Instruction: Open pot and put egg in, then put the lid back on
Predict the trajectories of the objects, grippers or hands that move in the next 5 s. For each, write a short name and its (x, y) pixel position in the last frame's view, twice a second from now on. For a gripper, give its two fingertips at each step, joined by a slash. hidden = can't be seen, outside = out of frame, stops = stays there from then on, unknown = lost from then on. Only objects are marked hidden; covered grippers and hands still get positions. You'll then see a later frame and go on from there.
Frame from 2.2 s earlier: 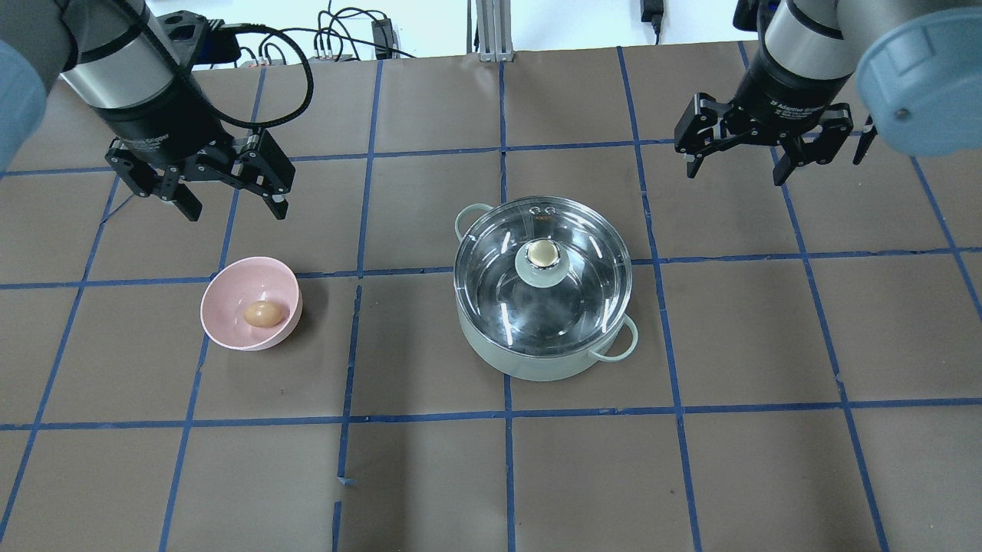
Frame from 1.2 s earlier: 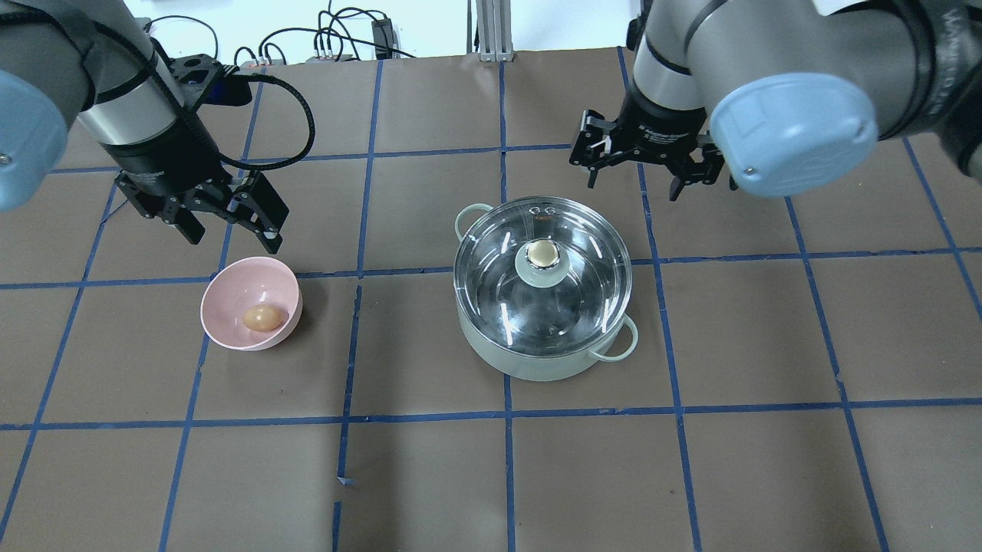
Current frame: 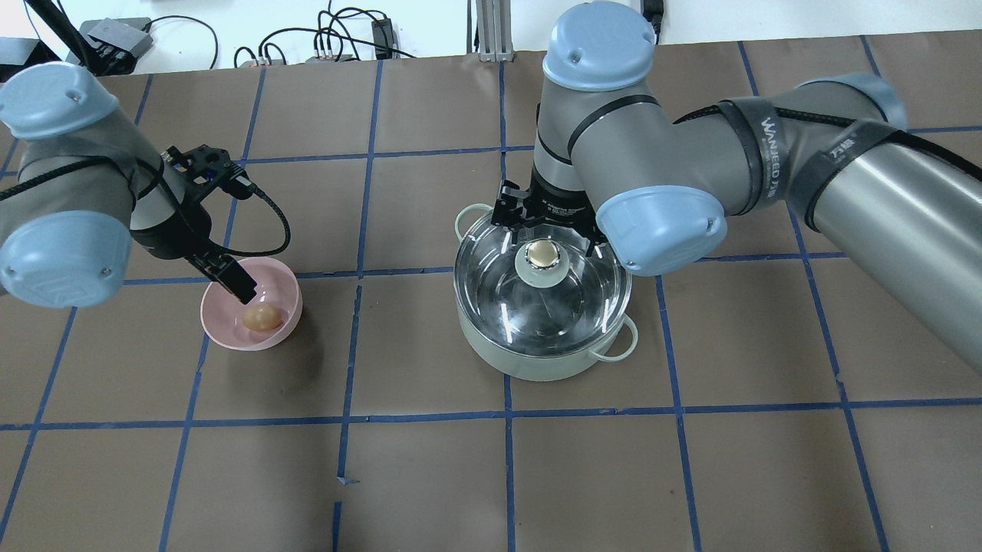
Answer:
glass pot lid: (543, 274) (543, 274) (543, 274) (545, 274) (551, 244) (560, 215) (595, 196) (630, 178) (655, 165) (661, 165) (666, 164)
robot's left gripper: (205, 266)/(248, 297) (213, 280)/(251, 314) (224, 285)/(254, 324) (235, 281)/(256, 325) (244, 284)/(255, 331) (247, 278)/(255, 325) (249, 276)/(255, 324) (252, 278)/(255, 326) (256, 279)/(257, 328) (260, 286)/(260, 332) (261, 288)/(261, 329)
robot's right gripper: (519, 238)/(586, 251) (517, 240)/(583, 252) (515, 250)/(577, 261) (525, 258)/(565, 265) (527, 242)/(562, 249) (549, 191)/(586, 199) (628, 151)/(668, 159) (640, 142)/(680, 150) (643, 142)/(683, 149) (654, 140)/(694, 146) (655, 143)/(695, 150)

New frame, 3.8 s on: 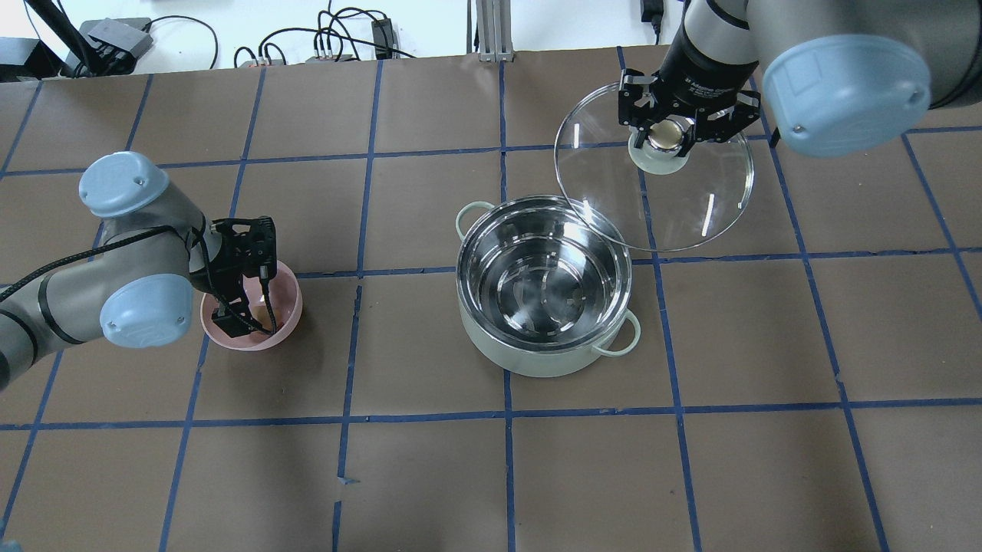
brown egg: (262, 314) (264, 313) (265, 311) (267, 310) (267, 310) (256, 296) (250, 270) (310, 235) (386, 231) (465, 230) (510, 235)
robot's left gripper: (254, 278)/(256, 326) (259, 284)/(259, 331) (261, 288)/(261, 330) (261, 295)/(262, 325) (262, 300)/(262, 323) (255, 287)/(255, 311) (248, 256)/(252, 280) (302, 229)/(315, 251) (390, 215)/(412, 229) (473, 212)/(500, 219) (500, 219)/(527, 225)

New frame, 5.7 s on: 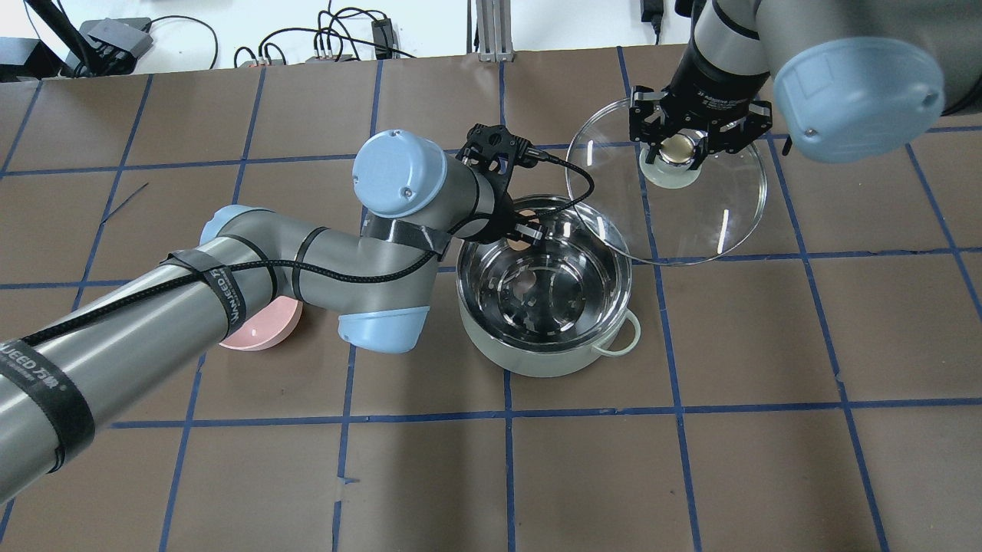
glass pot lid: (667, 178) (668, 180) (651, 191) (604, 220) (554, 260) (548, 265) (545, 264) stops
brown egg: (522, 241) (522, 249) (510, 256) stops
robot's left gripper: (509, 223)/(534, 232) (491, 209)/(534, 224) (410, 205)/(462, 214) (269, 196)/(333, 200) (206, 189)/(277, 191) (203, 191)/(274, 193) (206, 195)/(276, 198) (206, 193)/(276, 195) (198, 193)/(276, 187) (196, 198)/(278, 191) (196, 201)/(278, 194)
robot's right gripper: (651, 158)/(692, 164) (653, 159)/(694, 165) (642, 164)/(682, 170) (585, 198)/(623, 205) (541, 242)/(576, 251) (535, 245)/(570, 254) (532, 242)/(567, 252) (528, 242)/(562, 253) stops

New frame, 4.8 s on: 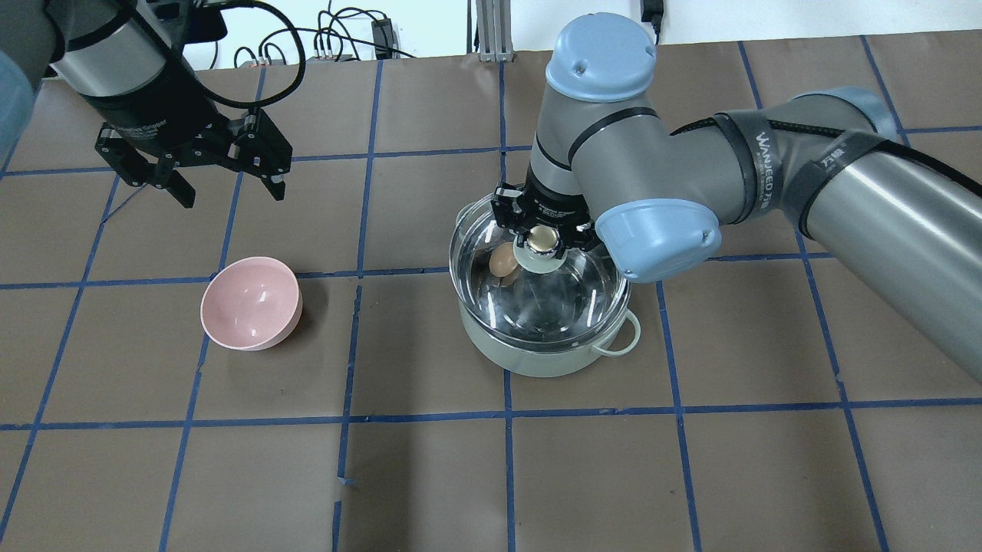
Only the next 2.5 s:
robot's right gripper: (524, 242)/(558, 253) (525, 242)/(559, 253) (526, 242)/(560, 252) (525, 240)/(562, 251) (523, 232)/(571, 247) (569, 161)/(630, 175)

